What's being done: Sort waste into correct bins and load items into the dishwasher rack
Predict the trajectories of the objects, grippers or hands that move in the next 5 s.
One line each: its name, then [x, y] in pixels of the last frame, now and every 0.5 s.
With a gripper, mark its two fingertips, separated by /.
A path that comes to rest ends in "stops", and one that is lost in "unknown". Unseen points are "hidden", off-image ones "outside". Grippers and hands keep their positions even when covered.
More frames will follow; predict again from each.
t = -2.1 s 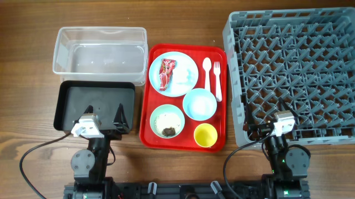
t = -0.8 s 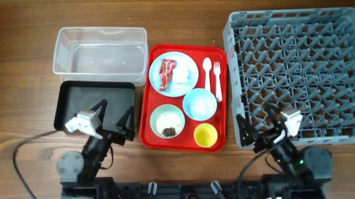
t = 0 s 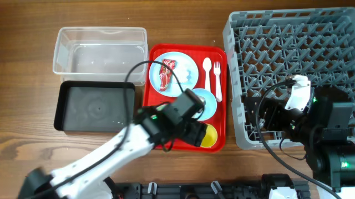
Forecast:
yellow cup: [205, 135] [201, 124] [194, 97] [202, 98] [223, 104] [255, 111] stops
green bowl: [167, 121] [167, 121] [167, 121] [167, 121] [167, 121] [167, 121] [167, 121] [166, 122] [139, 108] [118, 96] [127, 101]
rice with brown food scrap: hidden hidden [168, 124] [168, 124] [168, 124] [168, 124] [168, 124] hidden [116, 104] [111, 108] [108, 111]
left gripper: [199, 124]/[195, 144] [193, 120]/[188, 125] [178, 92]/[177, 99] [182, 93]/[181, 97] [185, 92]/[185, 95] [186, 92]/[185, 95] [187, 102]/[186, 108] [183, 120]/[186, 130] [150, 102]/[151, 105] [119, 85]/[117, 89] [128, 91]/[126, 95]
right gripper: [247, 123]/[246, 98] [239, 117]/[241, 94] [212, 108]/[225, 86] [209, 112]/[225, 93] [222, 116]/[235, 97] [254, 115]/[257, 95] [263, 106]/[263, 81] stops

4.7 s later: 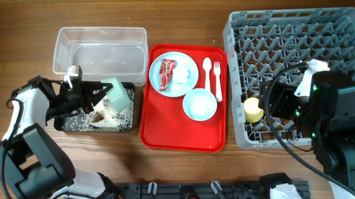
green bowl: [116, 95] [134, 105] [150, 113] [155, 116] [161, 118] stops
crumpled white napkin: [181, 74] [181, 74] [181, 74] [181, 74] [181, 73] [165, 70] [145, 66] [125, 62] [121, 61] stops
left gripper: [112, 85]/[110, 88] [138, 96]/[136, 99] [160, 101]/[158, 106] [167, 86]/[166, 95] [174, 71]/[173, 83] [174, 68]/[172, 80] [171, 69]/[170, 80] [169, 71]/[168, 79] [154, 59]/[153, 68] [140, 57]/[142, 80] [124, 71]/[135, 90]
right gripper: [263, 107]/[264, 82] [262, 108]/[263, 83] [261, 108]/[263, 83] [260, 106]/[262, 82] [258, 104]/[262, 80] [257, 104]/[262, 80] [257, 105]/[262, 80] [257, 105]/[262, 80] [255, 103]/[259, 78] [246, 96]/[250, 72] [239, 85]/[243, 62]

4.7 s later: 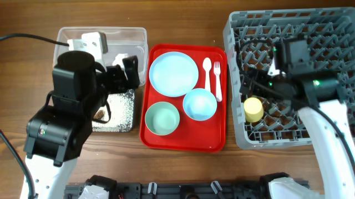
green bowl: [162, 118] [162, 118] [162, 118] [162, 118] [162, 118] [162, 118] [162, 118] [162, 118] [162, 118] [165, 122] [268, 83]
light blue bowl: [200, 104] [200, 104] [200, 104] [200, 104] [200, 104] [198, 101] [300, 56] [300, 62] [281, 69] [277, 71] [277, 71]
left gripper: [135, 56]/[138, 84] [117, 81]/[133, 95] [99, 106]/[128, 106] stops
right gripper: [242, 93]/[247, 69] [236, 80]/[241, 57] [230, 66]/[235, 45] [195, 95]/[194, 74] [196, 107]/[194, 92] [207, 99]/[210, 95] [292, 64]/[295, 60] [297, 67]/[300, 62] [198, 107]/[194, 94] [174, 116]/[179, 113] [267, 83]/[270, 78]

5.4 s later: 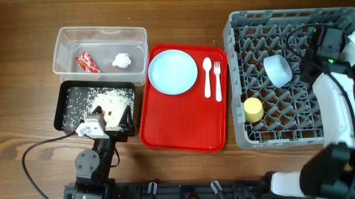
green bowl: [351, 51] [334, 61] [313, 72] [308, 75] stops
light blue plate: [172, 72] [172, 72] [172, 72] [171, 71] [206, 47] [249, 34] [291, 26] [298, 29] [294, 33] stops
right gripper: [341, 56]/[343, 51] [333, 59]/[337, 54] [237, 77]/[235, 60] [193, 77]/[194, 69] [223, 59]/[225, 53] [260, 43]/[263, 38] [295, 28]/[299, 25] [304, 28]/[312, 24] [273, 38]/[278, 21] [205, 78]/[215, 76] [226, 63]/[231, 61]

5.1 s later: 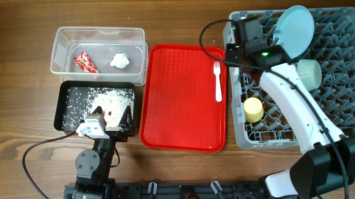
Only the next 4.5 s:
white plastic fork: [218, 81] [218, 81] [215, 82] [228, 71] [243, 71] stops
right gripper: [231, 60]/[234, 57] [210, 75]/[222, 74] [212, 82]/[217, 81] [225, 68]/[230, 68] [240, 69]/[249, 67] [238, 85]/[257, 80] [237, 101]/[266, 93] [236, 108]/[269, 99] stops

